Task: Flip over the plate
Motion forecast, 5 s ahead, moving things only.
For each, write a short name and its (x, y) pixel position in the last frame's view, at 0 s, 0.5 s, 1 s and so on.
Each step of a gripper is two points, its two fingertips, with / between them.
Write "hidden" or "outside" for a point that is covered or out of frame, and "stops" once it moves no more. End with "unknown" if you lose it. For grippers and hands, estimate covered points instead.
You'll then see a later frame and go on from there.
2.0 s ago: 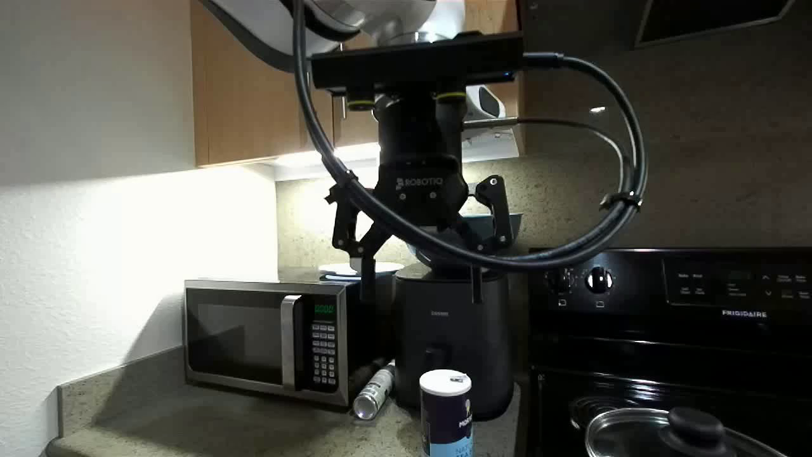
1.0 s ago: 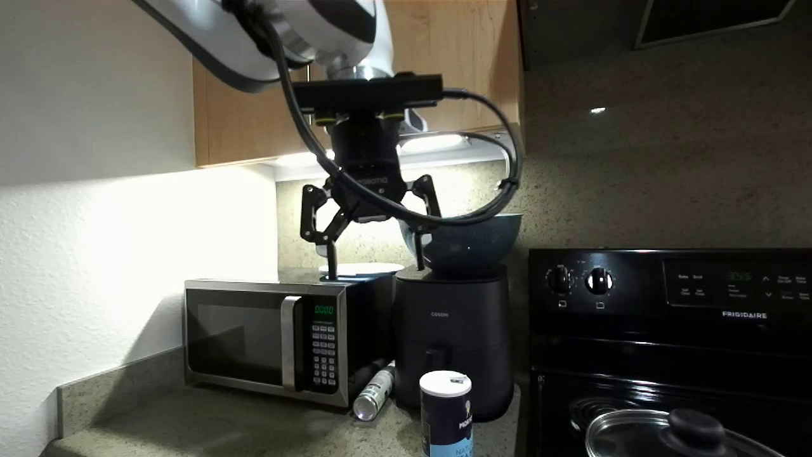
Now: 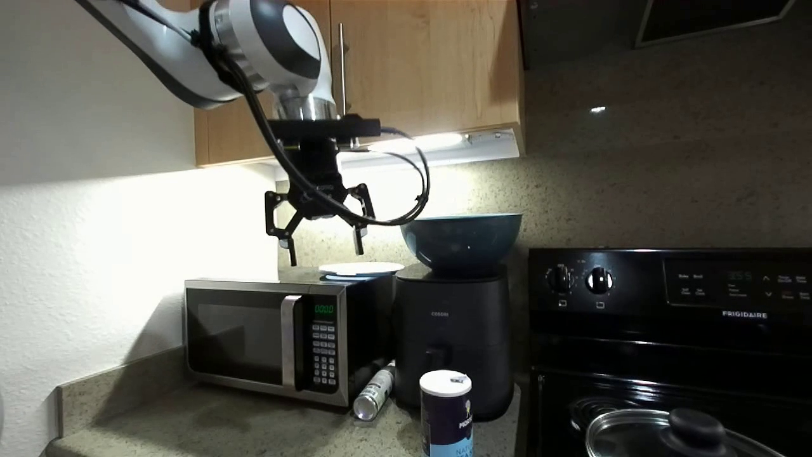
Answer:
gripper: (359, 255)/(299, 266) (349, 247)/(298, 254) (331, 252)/(284, 248) (339, 284)/(300, 274) (356, 266)/(320, 259) (367, 267)/(333, 256) (353, 263)/(324, 245) (357, 272)/(329, 253) (367, 282)/(340, 262) (355, 271)/(329, 249) (361, 274)/(336, 252)

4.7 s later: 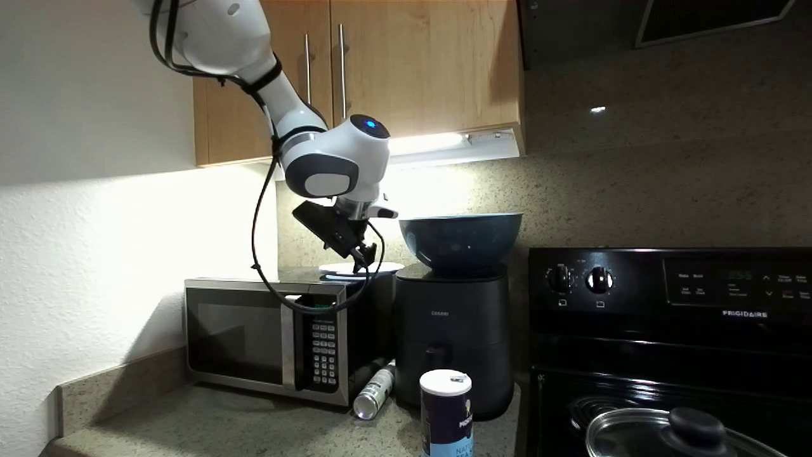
gripper: (355, 271)/(329, 249) (365, 276)/(341, 253) (369, 284)/(346, 260) (363, 279)/(349, 266) (355, 273)/(353, 271) (361, 276)/(351, 267) (377, 282)/(357, 262) (383, 278)/(362, 254) (379, 278)/(358, 254) (369, 281)/(353, 260) (360, 275)/(354, 267)

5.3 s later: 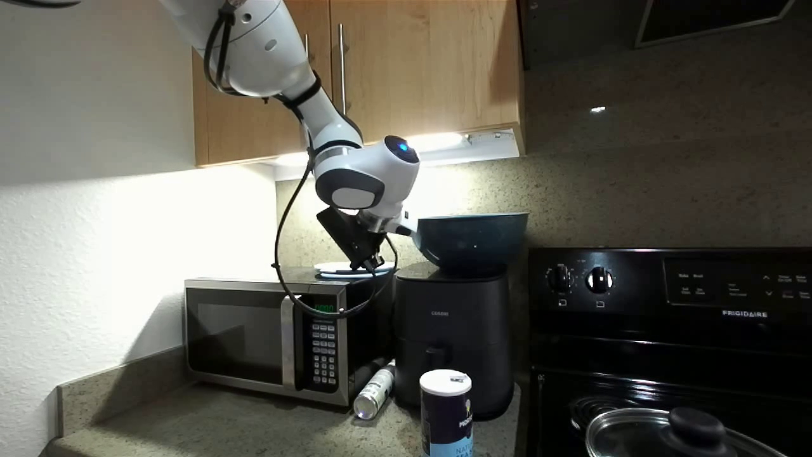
gripper: (355, 269)/(353, 268) (356, 265)/(351, 258) (344, 270)/(328, 252) (335, 270)/(317, 245) (336, 271)/(317, 245) (301, 270)/(293, 239) (299, 276)/(293, 245) (307, 278)/(301, 247) (325, 275)/(315, 244) (336, 268)/(327, 245) (332, 263)/(328, 255)

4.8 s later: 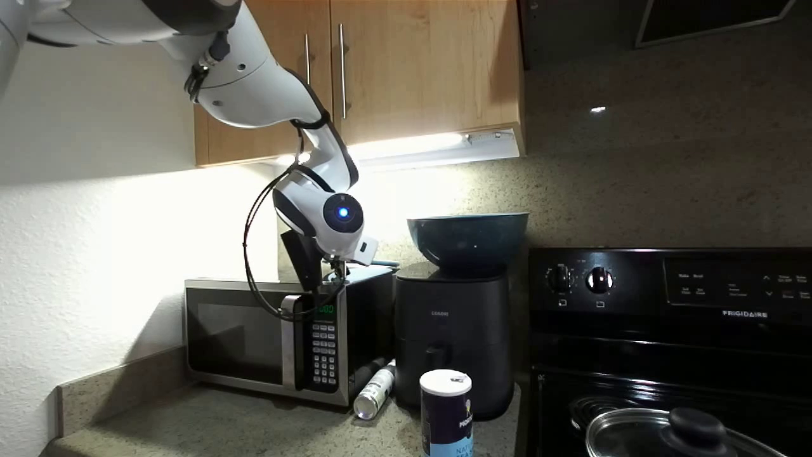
white and blue plate: (359, 267) (353, 256) (347, 246) (345, 234) (360, 219) (374, 204) (393, 193) (411, 198) (404, 206) (397, 212) (388, 222)
gripper: (334, 267)/(328, 252) (329, 262)/(327, 256) (333, 264)/(330, 259) (347, 234)/(343, 231) (361, 224)/(358, 222) (392, 185)/(388, 184) (404, 183)/(400, 182) (425, 190)/(421, 190) (422, 188)/(418, 189) (416, 194)/(412, 195) (423, 185)/(419, 186)

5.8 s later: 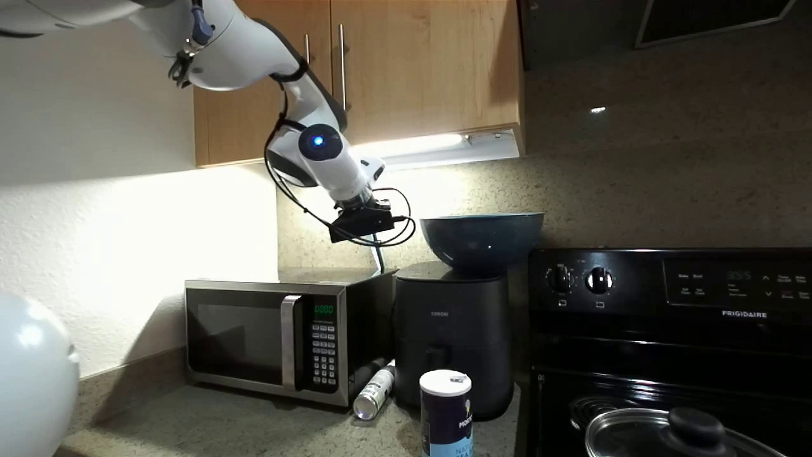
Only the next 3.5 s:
white and blue plate: (374, 236) (364, 237) (361, 238) (346, 247) (342, 258) (339, 269) stops
gripper: (376, 224)/(372, 225) (356, 238)/(352, 239) (352, 241)/(348, 242) (332, 257)/(328, 259) (335, 253)/(328, 256) (348, 246)/(326, 257) (356, 234)/(325, 247) (356, 234)/(326, 247)

